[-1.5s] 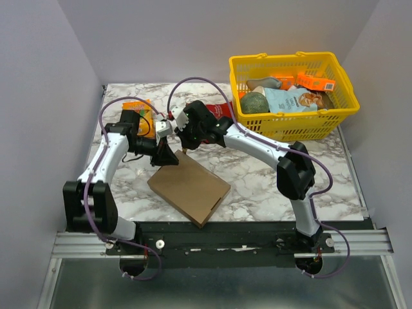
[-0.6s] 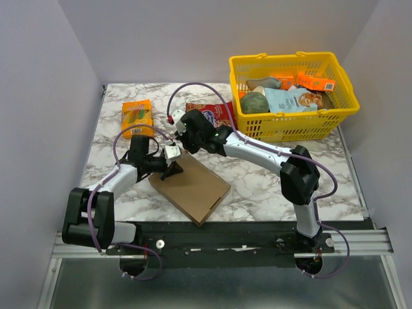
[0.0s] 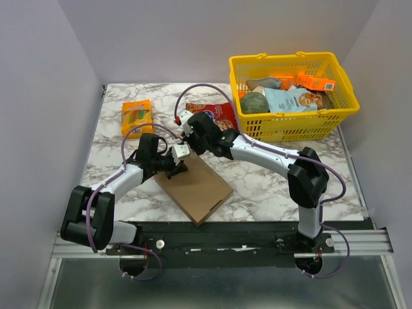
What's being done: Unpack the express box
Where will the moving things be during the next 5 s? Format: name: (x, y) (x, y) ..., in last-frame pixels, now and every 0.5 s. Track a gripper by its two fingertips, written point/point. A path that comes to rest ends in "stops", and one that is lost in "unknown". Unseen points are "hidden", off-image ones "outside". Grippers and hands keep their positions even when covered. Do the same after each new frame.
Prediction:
brown cardboard box: (193, 187) (194, 186) (195, 185) (191, 187) (187, 191) (188, 190) (189, 190) (189, 190) (190, 190) (190, 189) (177, 192)
yellow utility knife: hidden hidden hidden hidden (185, 150) (190, 151) (190, 151) (189, 153) hidden hidden (176, 155)
robot's left gripper: (187, 168)/(187, 168) (188, 167)/(188, 167) (189, 167)/(189, 167) (186, 175)/(186, 175) (189, 185)/(189, 185) (191, 184)/(191, 184) (191, 184)/(191, 184) (191, 184)/(191, 184) (191, 182)/(191, 182) (192, 181)/(192, 181) (186, 186)/(186, 188)
robot's right gripper: (192, 148)/(193, 146) (194, 147)/(196, 146) (198, 148)/(200, 147) (190, 149)/(191, 147) (183, 147)/(184, 145) (190, 147)/(191, 145) (189, 149)/(191, 147) (189, 150)/(191, 149) (191, 153)/(193, 151) (194, 153)/(195, 152) (173, 155)/(174, 153)

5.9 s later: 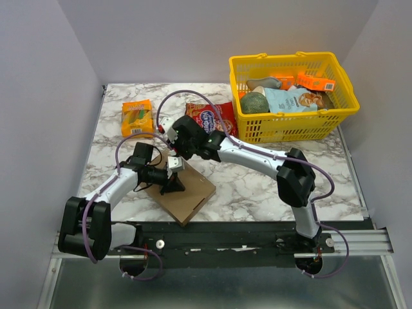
robot's left gripper: (184, 188)/(184, 188) (186, 186)/(186, 186) (186, 185)/(186, 185) (186, 185)/(186, 185) (184, 181)/(184, 183) (187, 174)/(187, 174) (178, 174)/(178, 174) (174, 167)/(174, 167) (173, 165)/(173, 165) stops
robot's right gripper: (178, 153)/(179, 152) (184, 153)/(186, 151) (192, 159)/(194, 157) (197, 163)/(198, 162) (186, 161)/(187, 159) (186, 160)/(187, 158) (189, 161)/(191, 159) (189, 162)/(191, 160) (182, 155)/(183, 153) (194, 161)/(196, 159) (205, 170)/(207, 168)

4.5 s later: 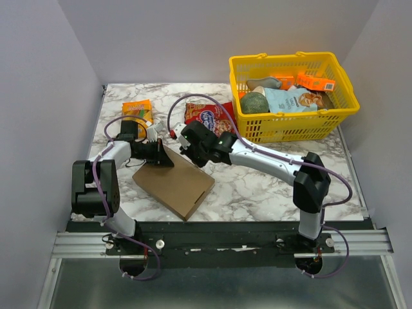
brown cardboard box: (173, 182) (173, 182) (173, 182) (173, 182) (177, 184) (178, 181) (181, 171) (181, 171) (180, 168) (184, 182) (184, 182)
yellow utility knife: (198, 163) hidden hidden hidden (216, 178) (214, 174) hidden hidden hidden hidden hidden
robot's left gripper: (173, 164)/(173, 164) (172, 163)/(172, 163) (173, 162)/(173, 162) (123, 150)/(123, 150) (142, 195)/(142, 195) (147, 192)/(147, 192) (152, 177)/(152, 177) (151, 174)/(151, 174) (151, 155)/(151, 155) (165, 149)/(165, 149) (143, 191)/(143, 191)
robot's right gripper: (194, 161)/(196, 159) (205, 170)/(207, 168) (210, 173)/(211, 171) (209, 175)/(211, 173) (211, 177)/(213, 175) (211, 175)/(212, 173) (208, 154)/(210, 152) (217, 161)/(218, 159) (205, 175)/(206, 172) (196, 185)/(196, 183) (214, 144)/(215, 141)

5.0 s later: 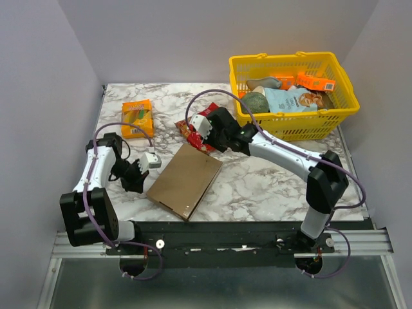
brown cardboard box: (184, 182) (185, 182) (185, 177) (184, 175) (184, 175) (184, 175) (184, 175) (185, 175) (185, 175) (187, 174) (189, 173)
yellow utility knife: hidden hidden hidden (211, 171) (191, 186) hidden hidden hidden hidden hidden hidden
robot's left gripper: (143, 191)/(143, 191) (149, 201)/(149, 201) (146, 168)/(146, 168) (159, 164)/(159, 164) (171, 174)/(171, 174) (171, 174)/(171, 174) (171, 174)/(171, 174) (171, 174)/(171, 174) (172, 175)/(172, 175) (174, 174)/(174, 174) (176, 174)/(176, 174)
robot's right gripper: (214, 144)/(215, 141) (220, 154)/(221, 152) (226, 177)/(226, 175) (209, 173)/(209, 170) (188, 189)/(187, 187) (182, 191)/(181, 188) (182, 192)/(181, 189) (188, 191)/(187, 189) (203, 186)/(202, 184) (216, 182)/(215, 180) (226, 176)/(225, 174)

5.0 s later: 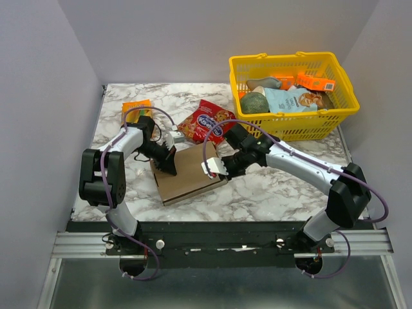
yellow utility knife: hidden hidden hidden hidden (254, 166) (254, 172) (246, 170) stops
robot's left gripper: (176, 174)/(176, 174) (179, 173)/(179, 173) (180, 173)/(180, 173) (185, 158)/(186, 161) (171, 158)/(174, 164) (170, 157)/(175, 167) (175, 155)/(185, 172) (156, 145)/(170, 157) (150, 152)/(165, 160) (164, 150)/(170, 154) (167, 153)/(171, 155)
robot's right gripper: (226, 176)/(225, 174) (233, 176)/(233, 173) (235, 168)/(234, 166) (236, 156)/(237, 154) (253, 165)/(254, 163) (252, 171)/(253, 169) (244, 169)/(246, 167) (241, 167)/(242, 165) stops

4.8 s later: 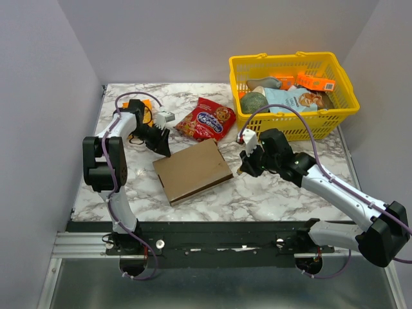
brown cardboard box: (193, 171) (191, 171) (190, 171) (188, 168) (186, 165) (177, 153) (171, 149) (178, 159) (182, 160) stops
yellow utility knife: (243, 169) (242, 167) (242, 165) (241, 164) (240, 163) (227, 161) (215, 159) hidden hidden hidden hidden
robot's left gripper: (167, 152)/(171, 155) (164, 154)/(168, 155) (162, 154)/(166, 154) (162, 151)/(165, 150) (161, 149)/(164, 148) (159, 145)/(162, 145) (158, 150)/(162, 150) (163, 176)/(169, 176) (149, 153)/(164, 157) (166, 142)/(178, 154) (163, 146)/(176, 158)
robot's right gripper: (241, 168)/(243, 166) (241, 168)/(242, 166) (239, 163)/(240, 162) (239, 163)/(240, 162) (238, 162)/(240, 160) (226, 168)/(228, 166) (207, 152)/(209, 150) (203, 143)/(204, 141) (217, 133)/(219, 130) (200, 147)/(200, 144) (167, 178)/(168, 175)

